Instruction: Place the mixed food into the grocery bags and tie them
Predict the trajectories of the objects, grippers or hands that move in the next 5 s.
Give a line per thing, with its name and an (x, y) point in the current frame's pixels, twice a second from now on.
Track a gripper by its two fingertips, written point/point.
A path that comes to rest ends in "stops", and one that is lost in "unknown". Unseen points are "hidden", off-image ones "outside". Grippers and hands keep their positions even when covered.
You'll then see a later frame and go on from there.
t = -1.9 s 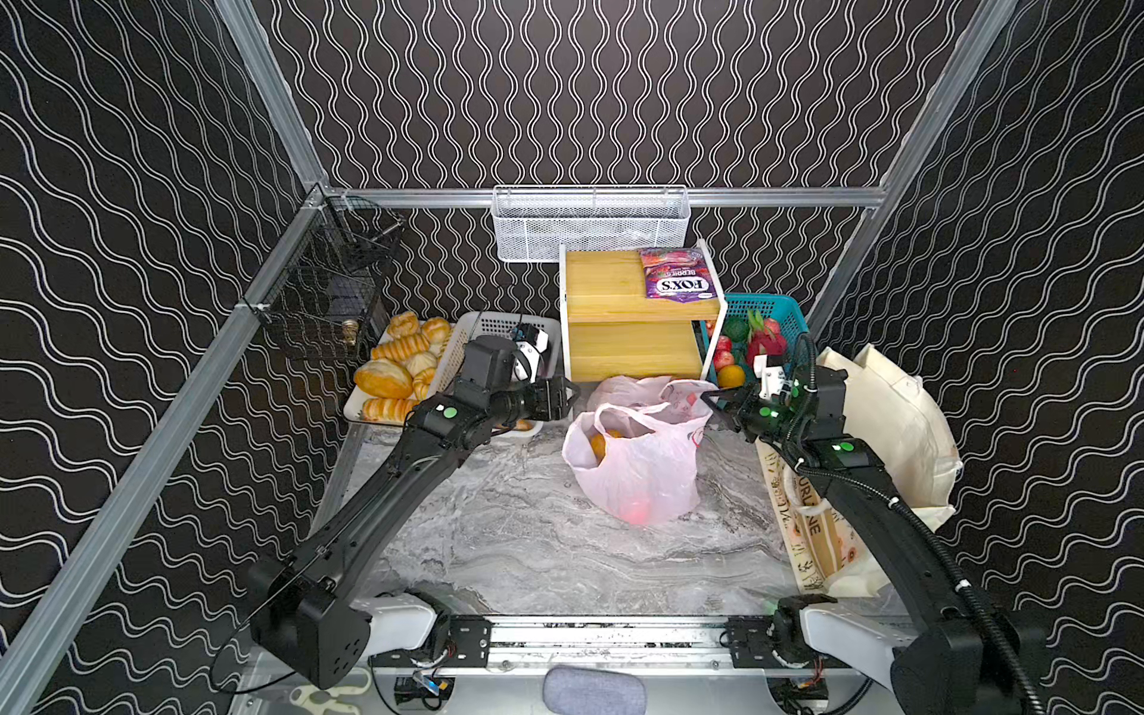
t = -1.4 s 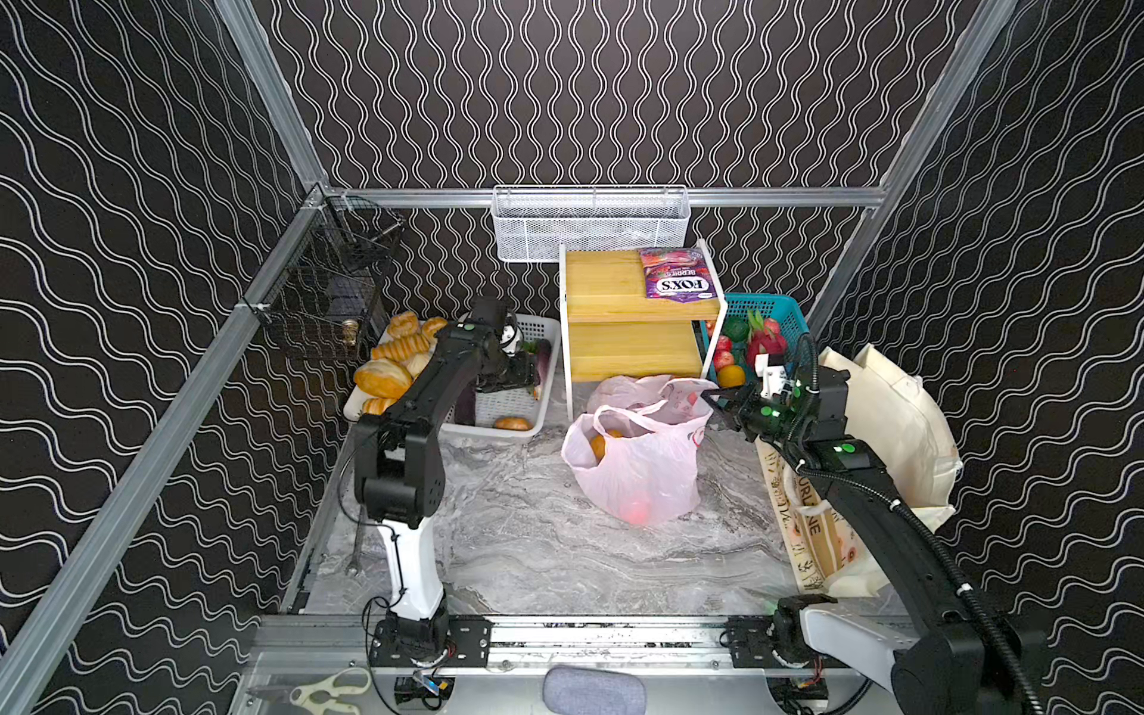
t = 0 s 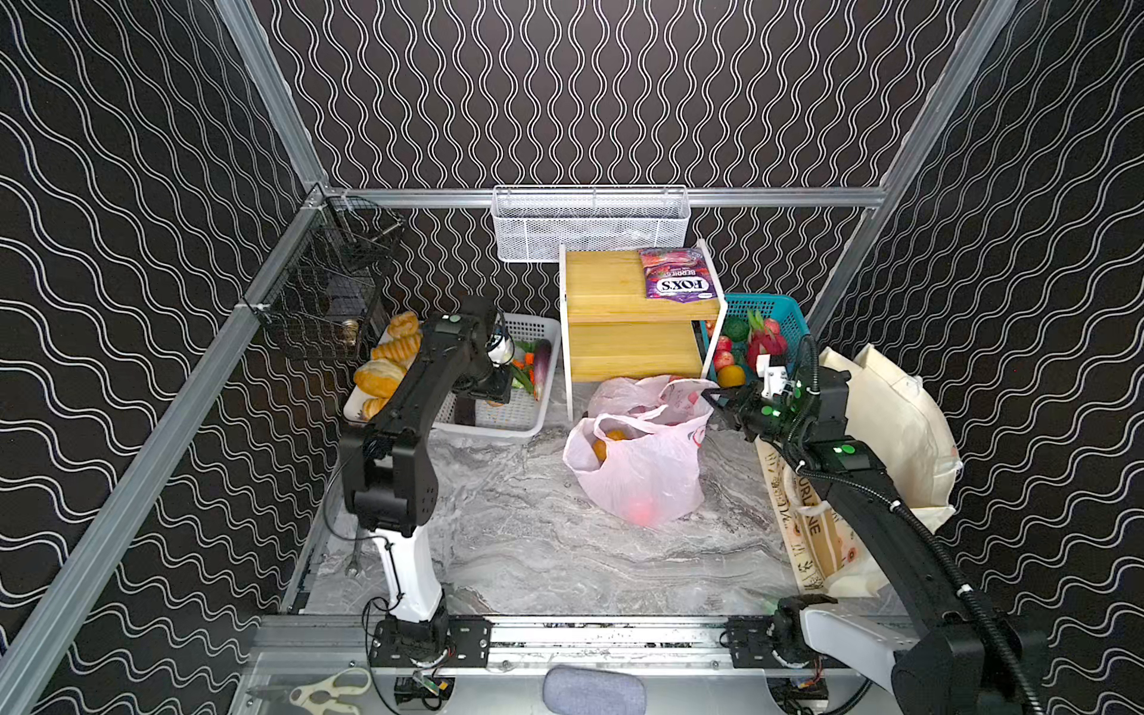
brown potato: hidden (579, 447) (593, 451) (606, 454) (632, 437) hidden hidden hidden (656, 440) (652, 444) (645, 452)
left gripper: (506, 391)/(499, 400) (577, 439)/(567, 453) (606, 452)/(594, 466) (617, 455)/(604, 469) (644, 436)/(633, 450) (645, 419)/(634, 434) (640, 419)/(629, 432) (651, 414)/(642, 428) (656, 401)/(649, 414) (641, 386)/(635, 397) (624, 372)/(620, 381)
right gripper: (701, 391)/(704, 397) (699, 393)/(703, 398) (699, 392)/(703, 397) (700, 391)/(704, 397) (702, 394)/(706, 400) (704, 395)/(708, 400) (705, 395)/(709, 400) (705, 395)/(709, 400) (706, 385)/(710, 392) (695, 400)/(700, 409) (672, 443)/(679, 456)

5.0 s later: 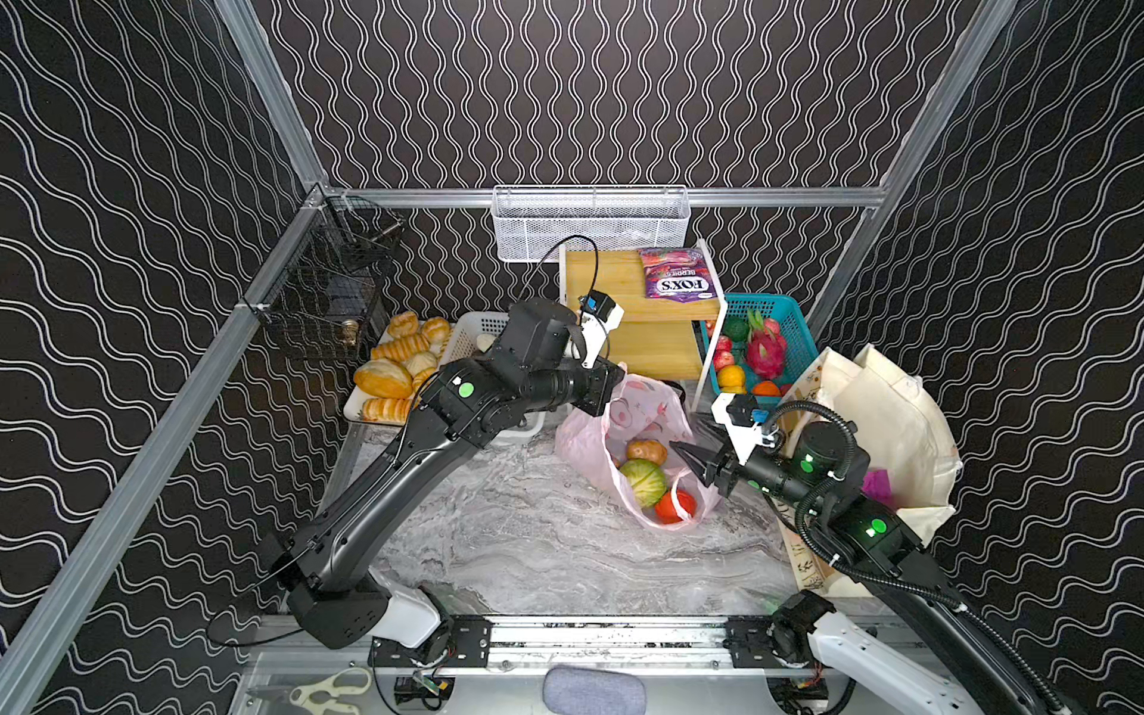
pink plastic grocery bag: (633, 450) (629, 447) (627, 447) (624, 447) (611, 469) (610, 491) (607, 476) (603, 461) stops
brown potato: (645, 452) (645, 452) (645, 452) (645, 452) (622, 476) hidden hidden hidden hidden hidden hidden
left gripper: (624, 372)/(620, 381) (594, 365)/(592, 372) (588, 365)/(586, 372) (583, 365)/(581, 372) (539, 375)/(537, 383) (505, 397)/(501, 403) (514, 381)/(511, 389) (542, 352)/(537, 366) (612, 362)/(607, 375) (643, 372)/(639, 380) (640, 368)/(636, 375)
right gripper: (672, 443)/(679, 456) (681, 463)/(690, 475) (677, 475)/(683, 486) (672, 488)/(676, 497) (681, 437)/(688, 447) (661, 378)/(666, 388) (645, 368)/(649, 377) (645, 377)/(649, 386) (648, 377)/(653, 387) (647, 384)/(653, 395) (641, 400)/(646, 410)

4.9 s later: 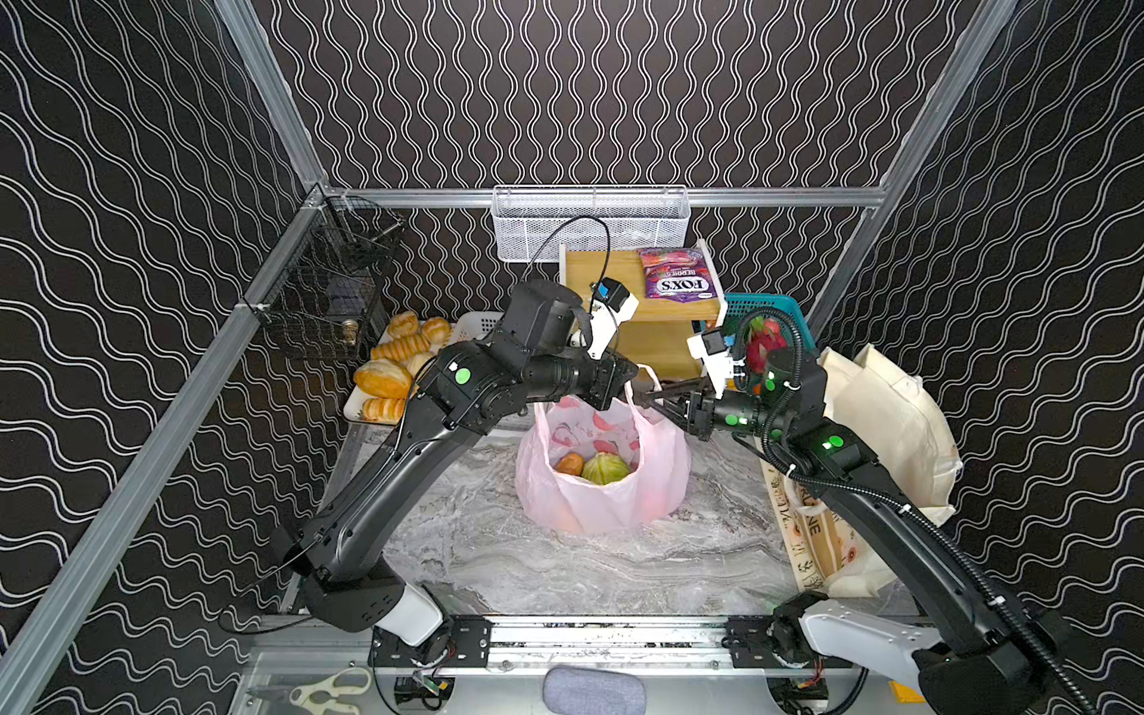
left gripper: (638, 368)/(635, 375) (643, 366)/(640, 374) (647, 365)/(643, 372) (646, 363)/(642, 372) (564, 356)/(557, 377) (553, 410)/(546, 420) (556, 408)/(550, 416) (559, 399)/(553, 406) (561, 397)/(556, 404) (563, 395)/(558, 402) (570, 400)/(565, 408)
right gripper: (642, 393)/(649, 404) (638, 418)/(636, 427) (627, 420)/(631, 427) (629, 406)/(634, 415) (639, 388)/(643, 397) (650, 382)/(654, 390) (646, 387)/(650, 396) stops

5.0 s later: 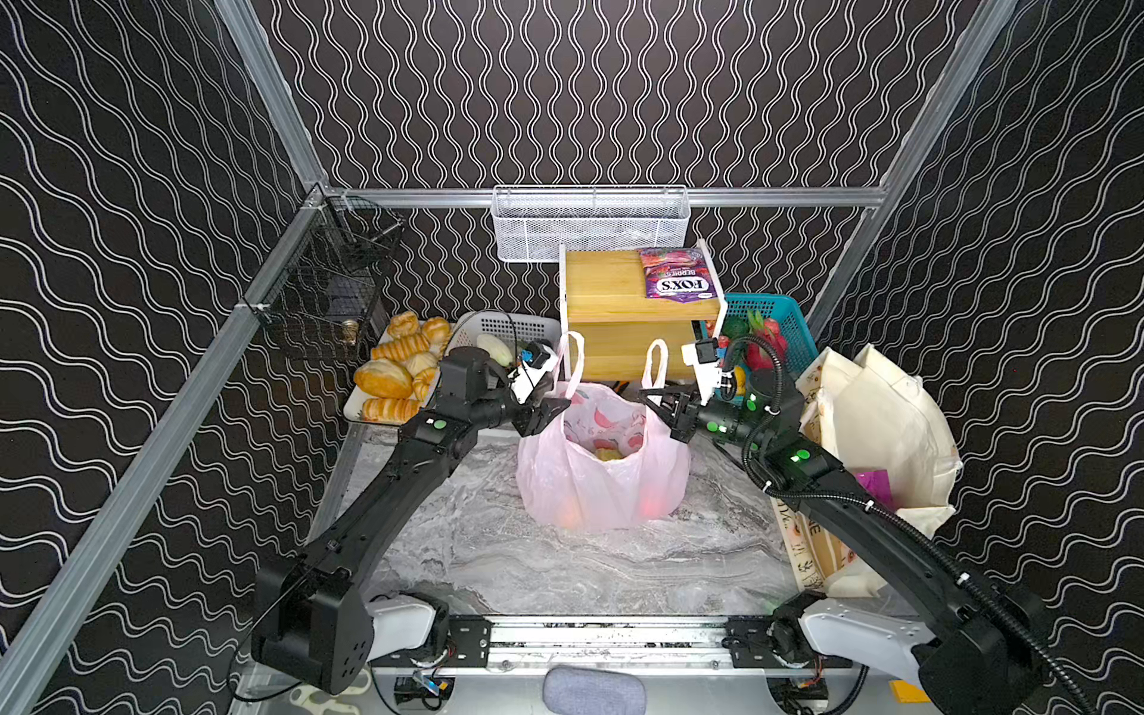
left gripper: (570, 400)/(565, 408) (574, 395)/(567, 404) (567, 382)/(560, 391) (575, 396)/(568, 403) (576, 395)/(570, 402) (581, 396)/(574, 403) (586, 397)/(579, 404) (577, 400)/(569, 407) (574, 399)/(568, 405) (584, 404)/(578, 410) (602, 413)/(595, 420)

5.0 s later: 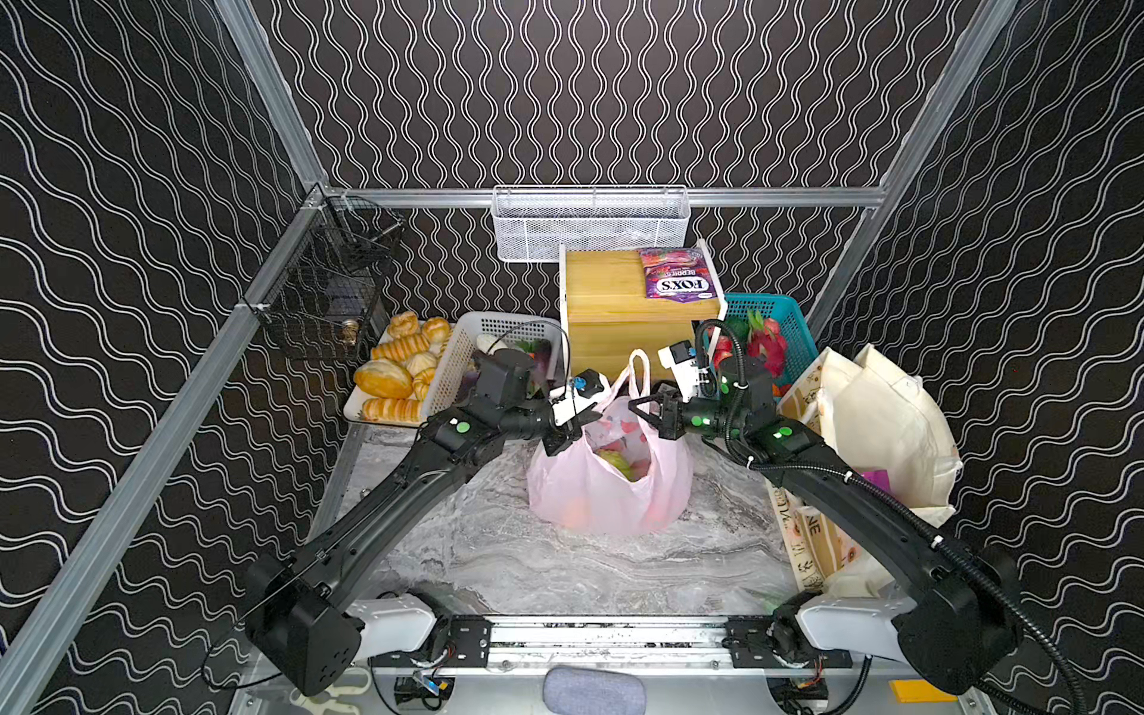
left gripper: (602, 413)/(595, 420) (620, 431)/(613, 440) (620, 432)/(613, 441) (624, 428)/(617, 437) (624, 426)/(617, 435) (621, 414)/(615, 430) (617, 399)/(613, 423) (613, 384)/(611, 417) (617, 369)/(625, 387) (617, 374)/(623, 385) (607, 397)/(605, 405)
right gripper: (629, 400)/(631, 408) (639, 418)/(642, 426) (633, 428)/(635, 438) (633, 427)/(635, 435) (624, 430)/(626, 437) (622, 428)/(624, 435) (622, 423)/(625, 430) (622, 419)/(626, 426) (621, 420)/(624, 425) (622, 416)/(625, 423) (626, 409)/(629, 417)

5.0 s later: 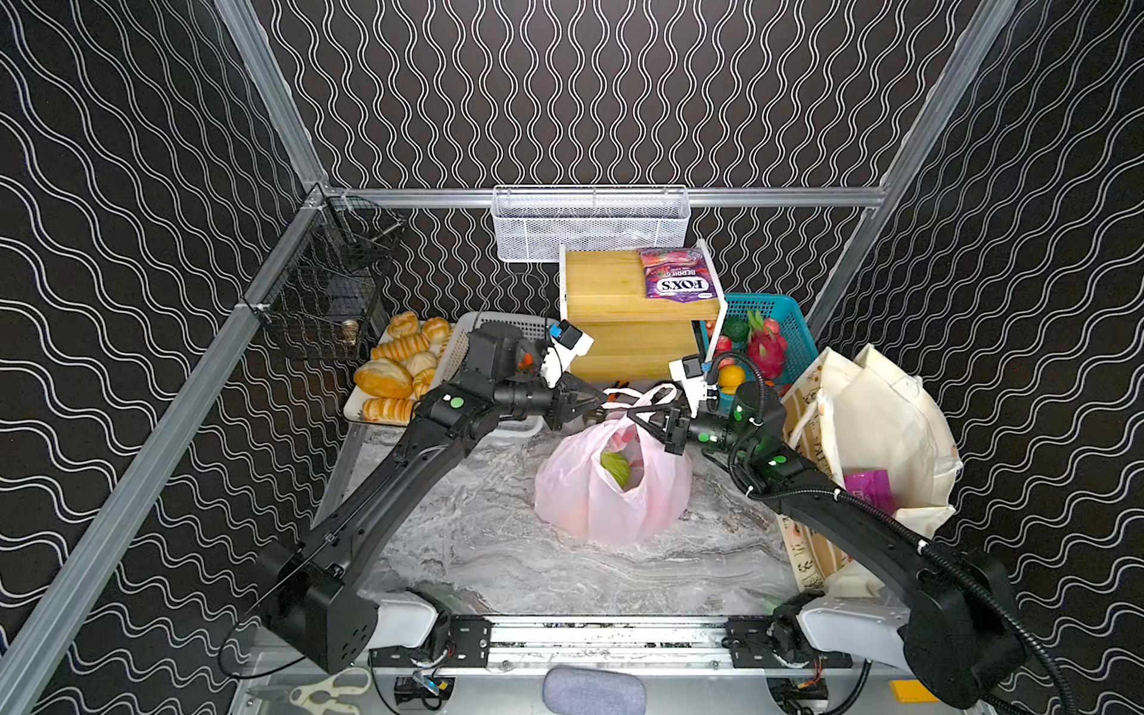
left gripper: (606, 395)/(604, 402) (619, 431)/(616, 438) (628, 458)/(624, 465) (631, 461)/(626, 468) (634, 460)/(629, 467) (633, 445)/(640, 459) (624, 459)/(609, 474) (631, 451)/(620, 458) (630, 455)/(619, 462) (632, 458)/(624, 467) (631, 445)/(620, 454)

